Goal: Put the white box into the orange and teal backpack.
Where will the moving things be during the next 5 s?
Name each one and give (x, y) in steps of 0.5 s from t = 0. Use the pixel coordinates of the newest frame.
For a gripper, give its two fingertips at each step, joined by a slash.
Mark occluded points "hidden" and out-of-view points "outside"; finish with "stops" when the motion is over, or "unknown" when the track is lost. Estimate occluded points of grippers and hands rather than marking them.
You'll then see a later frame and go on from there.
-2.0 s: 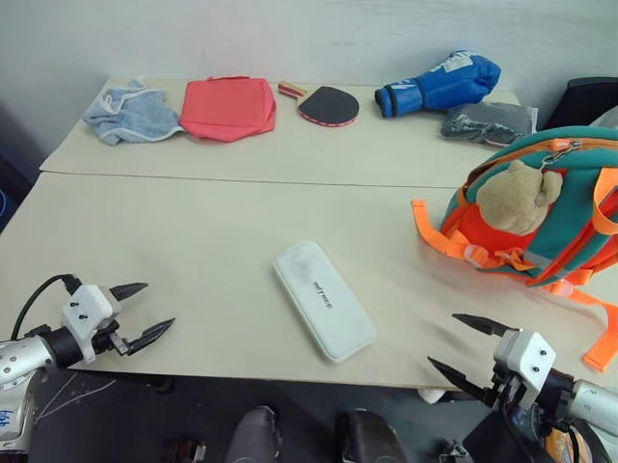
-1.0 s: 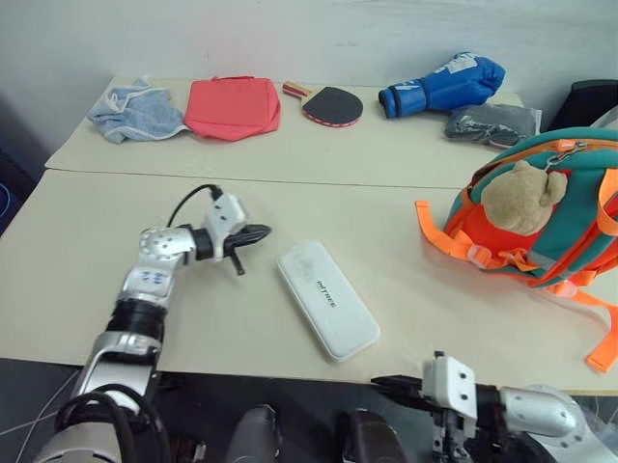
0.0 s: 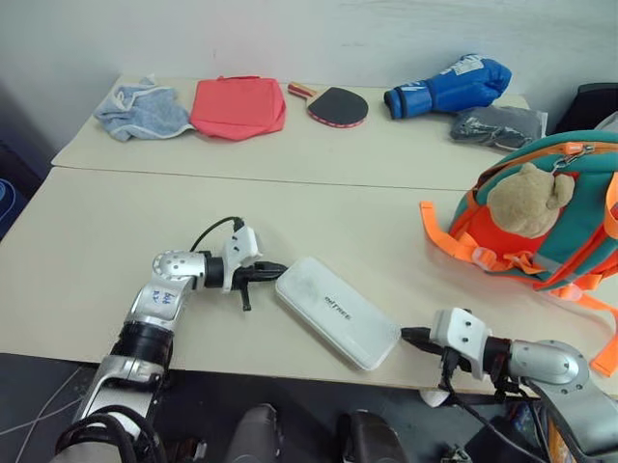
white box: (338, 313) (351, 328) (351, 328) (347, 323) (343, 315) (346, 314) (346, 314) (324, 308) (333, 279) (309, 253) (299, 235)
orange and teal backpack: (545, 210) (545, 210) (545, 210) (545, 210) (545, 210) (545, 210) (545, 210) (545, 210) (545, 210) (545, 210) (529, 207)
tan plush zipper charm: (521, 198) (521, 198) (521, 198) (521, 198) (521, 198) (521, 198) (521, 198) (521, 198) (521, 198) (521, 198) (474, 137)
left gripper: (288, 267)/(287, 270) (282, 306)/(282, 309) (267, 274)/(267, 277) (294, 278)/(293, 281) (271, 286)/(269, 289) (233, 301)/(230, 304) (272, 287)/(258, 298) (314, 290)/(300, 303) (307, 276)/(298, 287) (283, 263)/(277, 271) (276, 246)/(271, 255)
right gripper: (400, 330)/(400, 334) (413, 309)/(413, 312) (436, 348)/(436, 351) (407, 355)/(407, 359) (415, 332)/(415, 335) (442, 326)/(442, 329) (417, 325)/(417, 328) (388, 313)/(388, 317) (422, 315)/(416, 325) (588, 290)/(536, 314) (491, 231)/(465, 247)

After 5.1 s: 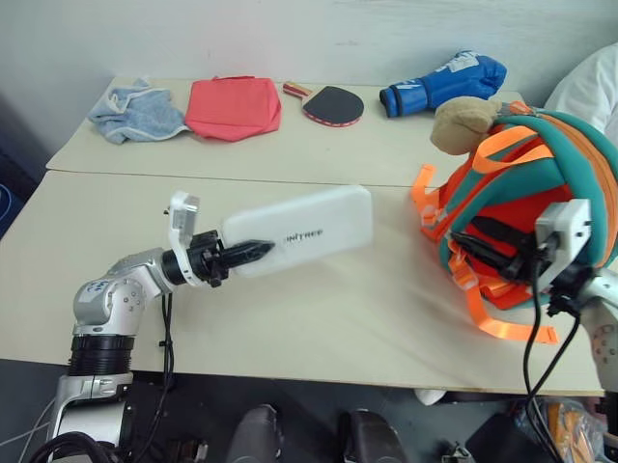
white box: (297, 231) (271, 228) (280, 227) (278, 217) (230, 197) (164, 130) (248, 186) (275, 188) hidden hidden hidden
orange and teal backpack: (525, 206) (517, 206) (521, 205) (504, 198) (382, 210) (377, 207) (380, 206) (393, 211) (393, 211) (386, 207) (387, 206)
tan plush zipper charm: (464, 125) (450, 151) (454, 146) (444, 134) (286, 193) (318, 216) (318, 216) (320, 218) (312, 221) (314, 220) (326, 219)
left gripper: (275, 243)/(269, 252) (255, 239)/(250, 248) (262, 239)/(257, 248) (261, 231)/(256, 239) (219, 209)/(215, 218) (147, 165)/(145, 177) (229, 208)/(222, 217) (296, 198)/(292, 201) (335, 180)/(333, 198) (286, 179)/(284, 215) (297, 195)/(299, 242)
right gripper: (471, 219)/(451, 233) (441, 230)/(432, 234) (427, 215)/(423, 218) (415, 185)/(411, 188) (306, 263)/(301, 269) (351, 257)/(348, 263) (347, 258)/(343, 265) (349, 264)/(346, 270) (346, 259)/(342, 264) (350, 247)/(346, 252) (356, 244)/(352, 249)

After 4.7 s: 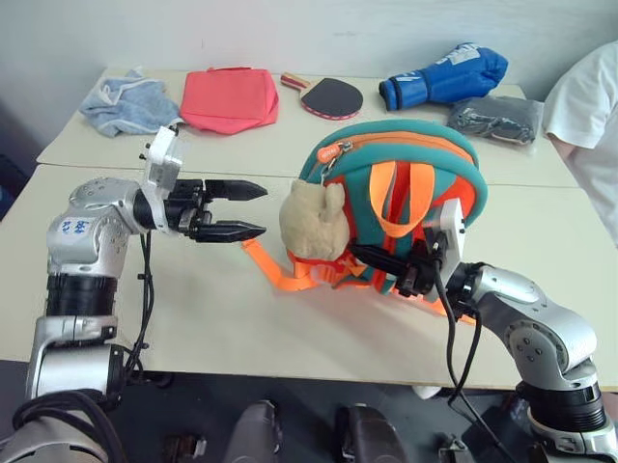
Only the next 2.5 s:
tan plush zipper charm: (315, 220) (334, 218) (312, 231) (289, 243) (275, 251) (272, 244)
left gripper: (267, 192)/(267, 230) (317, 198)/(321, 250) (297, 217)/(299, 255) (277, 237)/(276, 259) (264, 249)/(263, 259) (213, 267)/(223, 298)
right gripper: (353, 244)/(350, 249) (357, 244)/(353, 249) (357, 245)/(352, 250) (356, 245)/(351, 251) (352, 244)/(348, 250) (449, 270)/(430, 297)

